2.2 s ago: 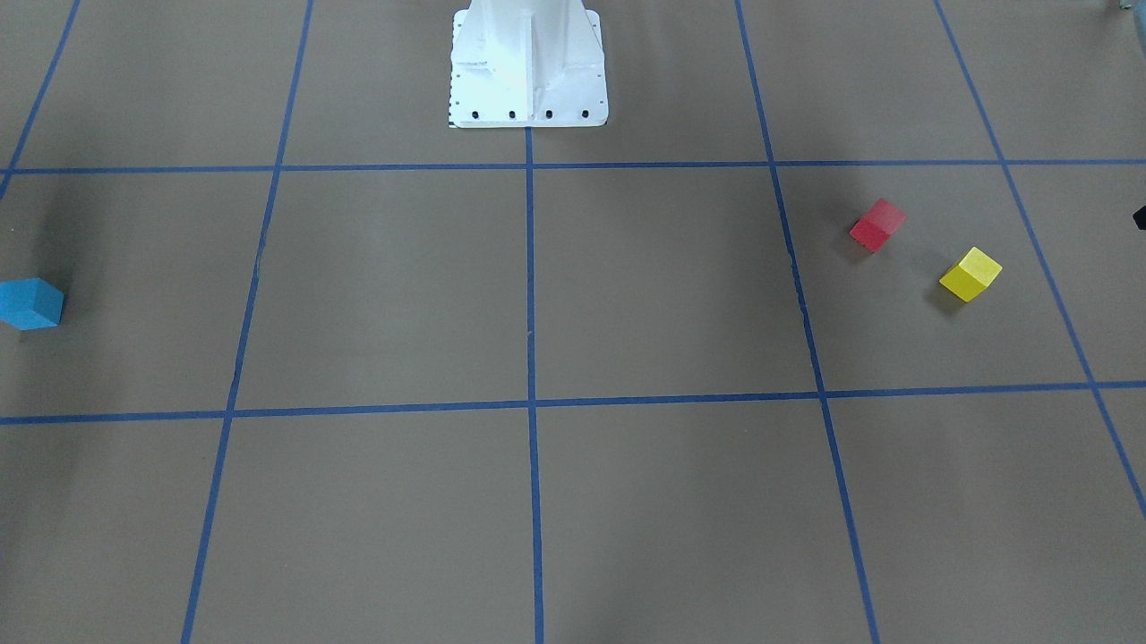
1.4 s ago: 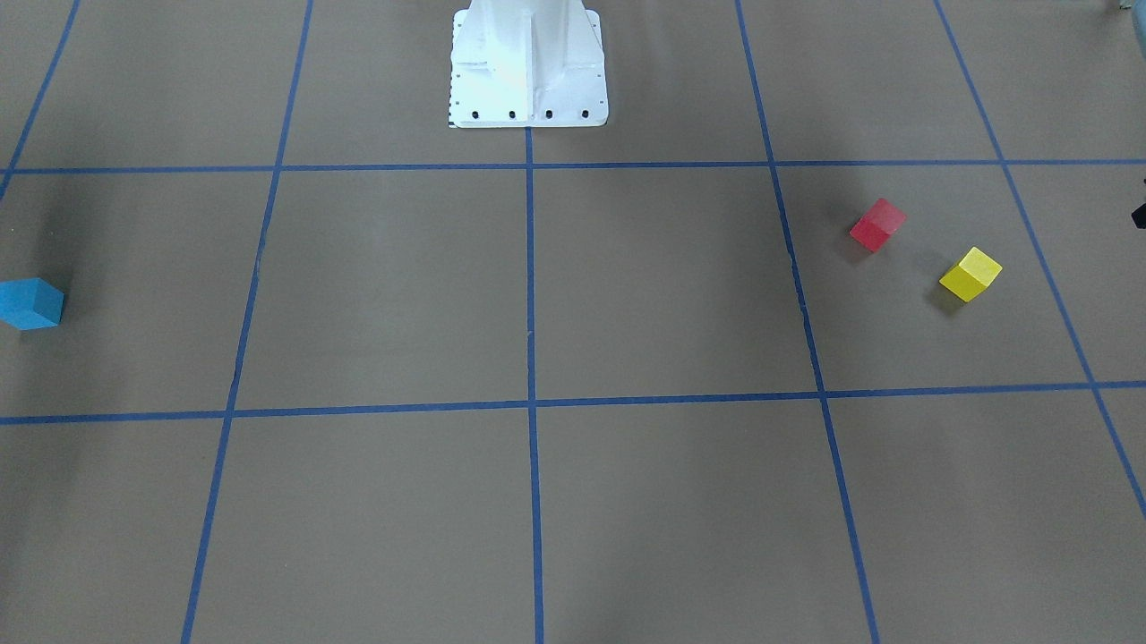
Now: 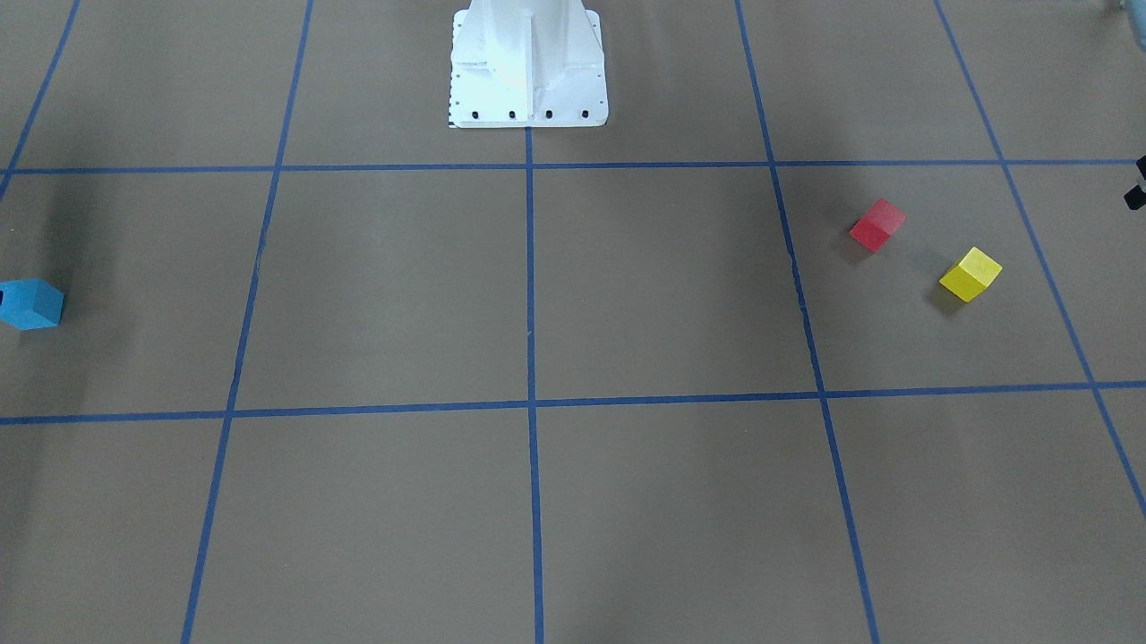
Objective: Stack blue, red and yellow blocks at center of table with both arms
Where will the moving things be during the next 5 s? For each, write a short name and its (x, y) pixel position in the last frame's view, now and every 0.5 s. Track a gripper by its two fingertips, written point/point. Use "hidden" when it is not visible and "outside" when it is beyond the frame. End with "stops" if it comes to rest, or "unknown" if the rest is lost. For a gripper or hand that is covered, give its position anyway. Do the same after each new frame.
blue block: (30, 304) (30, 304) (30, 304) (47, 306) (118, 315) (189, 324) (284, 333) (476, 345) (518, 344) (527, 340) (530, 339)
robot's right gripper: outside (29, 305)/outside (51, 300)/outside (56, 300)/outside (55, 302)/(3, 308) (89, 303)/(49, 308) (328, 322)/(291, 319) (512, 338)/(475, 335) (544, 349)/(509, 347) (547, 344)/(512, 342) (550, 339)/(515, 338)

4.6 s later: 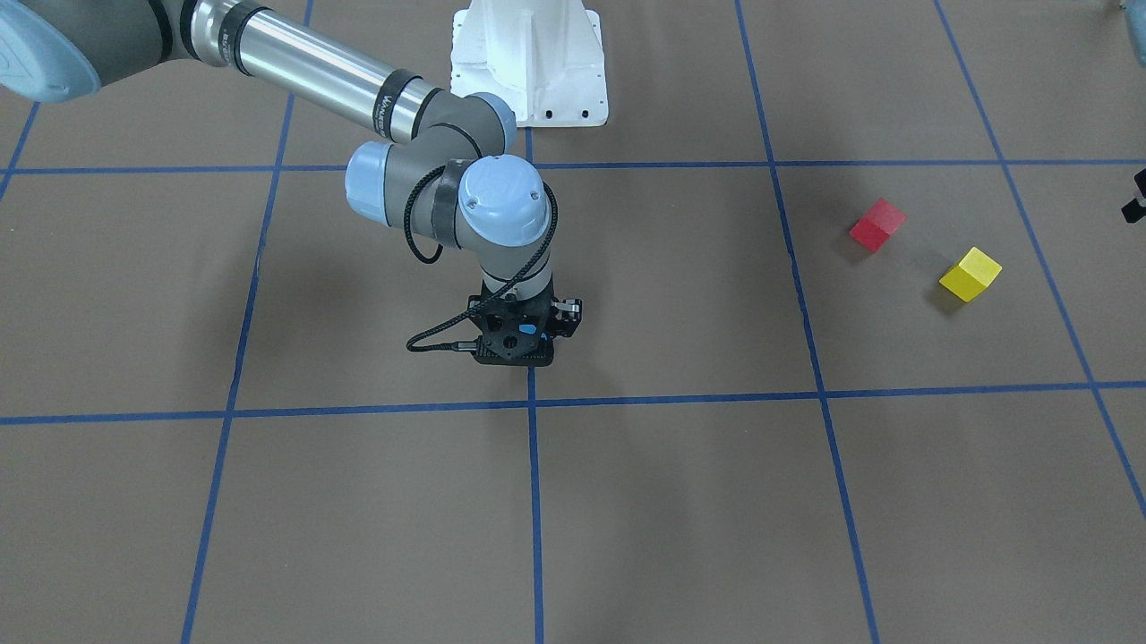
robot's left gripper: outside/(1131, 216) outside/(1131, 216) outside/(1131, 216) outside/(1122, 217) (1044, 239)/(987, 247) (926, 219)/(884, 243) (912, 198)/(874, 227) (901, 192)/(863, 220) (896, 196)/(857, 224) (900, 199)/(862, 224) (890, 206)/(864, 221)
robot's right gripper: (547, 343)/(512, 342) (550, 338)/(515, 338) (557, 335)/(508, 334) (559, 325)/(495, 326) (453, 301)/(385, 301) (390, 306)/(322, 303) (377, 306)/(309, 302) (373, 299)/(305, 296) (370, 296)/(302, 292) stops

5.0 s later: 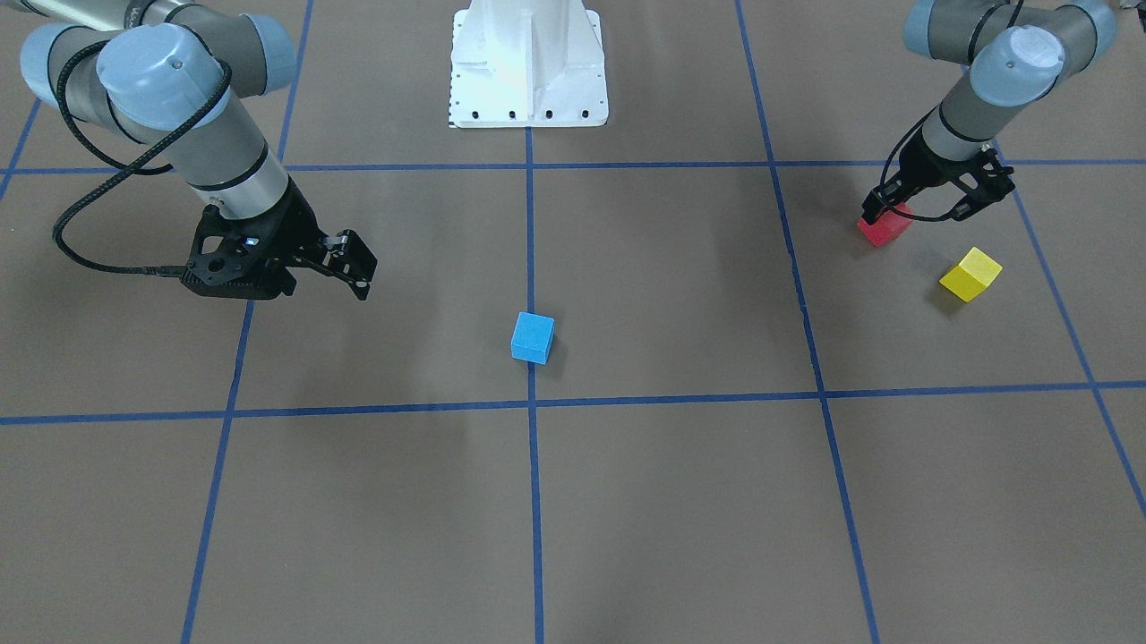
red block: (885, 222) (821, 236) (722, 263) (618, 290) (572, 308) (553, 322) (541, 328) (537, 325) stops
robot's left gripper: (893, 205)/(865, 221) (831, 220)/(804, 231) (707, 233)/(673, 240) (625, 272)/(586, 269) (591, 312)/(551, 307) (576, 325)/(536, 318) (564, 321)/(524, 314) (553, 320)/(514, 313) stops
robot's right gripper: (363, 295)/(295, 291) (354, 295)/(287, 290) (312, 307)/(243, 301) (256, 318)/(184, 313) (228, 318)/(157, 316) stops

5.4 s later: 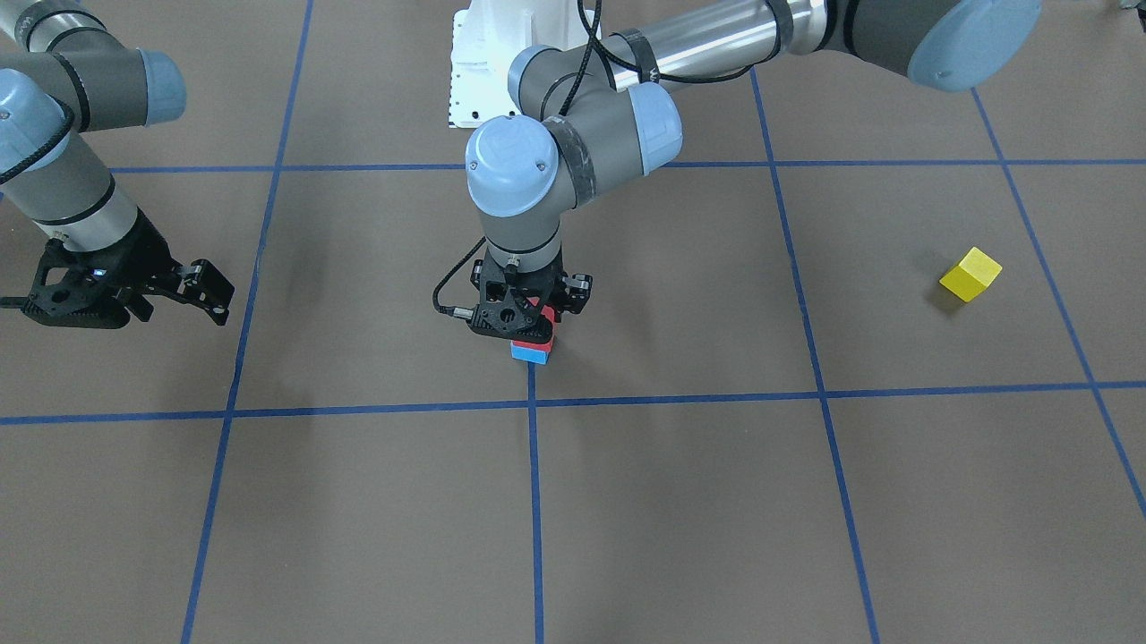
robot's left gripper: (556, 319)/(517, 313) (554, 318)/(516, 312) (552, 317)/(513, 310) (550, 315)/(512, 308) (554, 314)/(509, 306) (560, 309)/(495, 297) (639, 280)/(570, 266) (875, 284)/(806, 263) (989, 268)/(924, 270) (1003, 262)/(959, 285) (1005, 264)/(971, 295)

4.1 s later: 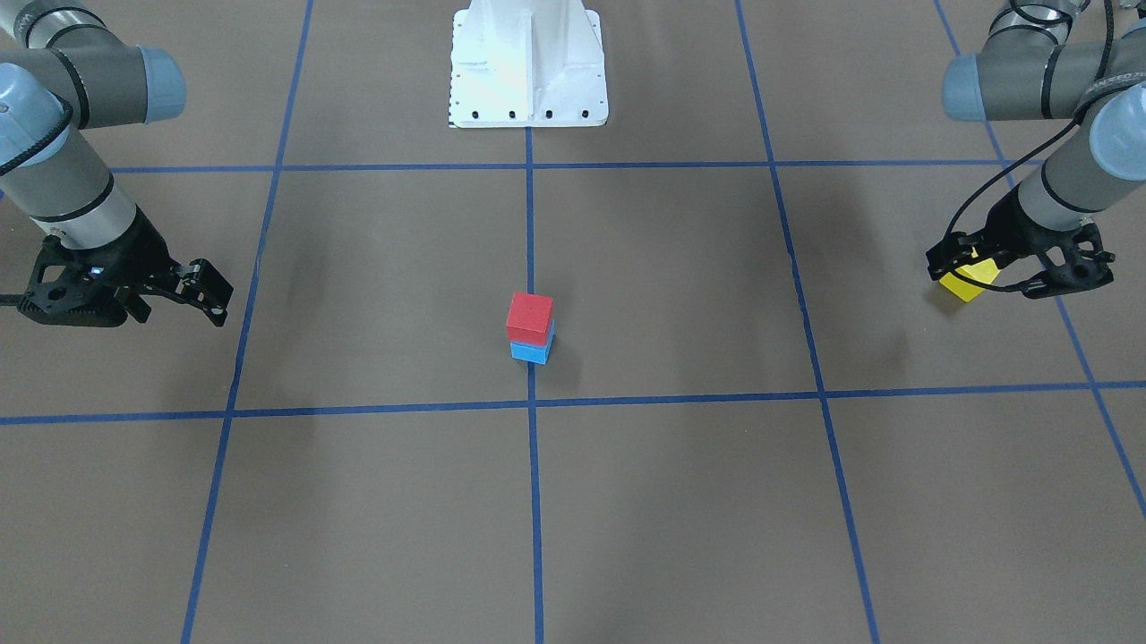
yellow block: (971, 274) (971, 274) (971, 274) (971, 274) (971, 274) (970, 273) (947, 271) (838, 269) (673, 296) (558, 315) (533, 310)
robot's left gripper: (995, 264)/(935, 275) (1004, 263)/(965, 290) (1005, 264)/(971, 295) (1005, 264)/(972, 295) (1006, 259)/(973, 291) (994, 256)/(960, 287) (965, 260)/(945, 277) (862, 257)/(835, 270) (674, 281)/(635, 280) (570, 320)/(527, 316) (556, 312)/(516, 306)
robot's right gripper: (220, 321)/(149, 318) (220, 322)/(149, 319) (221, 322)/(149, 319) (222, 322)/(150, 319) (222, 321)/(150, 319) (222, 321)/(150, 318) (220, 319)/(148, 316) (218, 320)/(146, 317) (212, 321)/(140, 318) (172, 323)/(96, 321) (160, 320)/(84, 318)

